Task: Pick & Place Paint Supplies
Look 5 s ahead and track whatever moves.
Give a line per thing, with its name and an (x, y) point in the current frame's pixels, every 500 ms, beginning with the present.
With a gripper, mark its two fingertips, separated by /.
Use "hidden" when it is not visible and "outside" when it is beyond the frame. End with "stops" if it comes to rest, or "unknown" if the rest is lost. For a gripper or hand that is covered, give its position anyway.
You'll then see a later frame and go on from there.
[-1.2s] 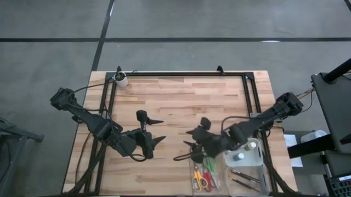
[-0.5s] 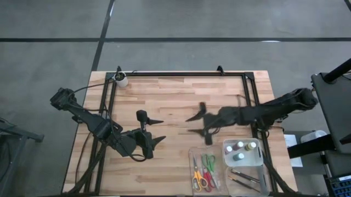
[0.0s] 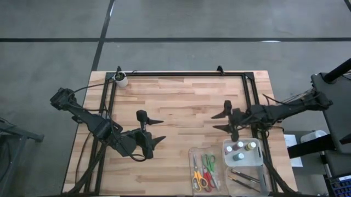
robot's left gripper: (164, 121)/(166, 136) (164, 121)/(166, 136) (164, 121)/(166, 136) (164, 121)/(166, 136) (164, 121)/(167, 136) (162, 117)/(164, 131) (143, 117)/(141, 129) (137, 116)/(136, 128) (137, 119)/(135, 132) stops
robot's right gripper: (212, 126)/(211, 118) (222, 128)/(220, 121) (225, 131)/(223, 124) (225, 131)/(222, 124) (225, 131)/(222, 124) (225, 131)/(222, 123) (225, 131)/(222, 123) (225, 131)/(222, 124) (224, 131)/(222, 123) stops

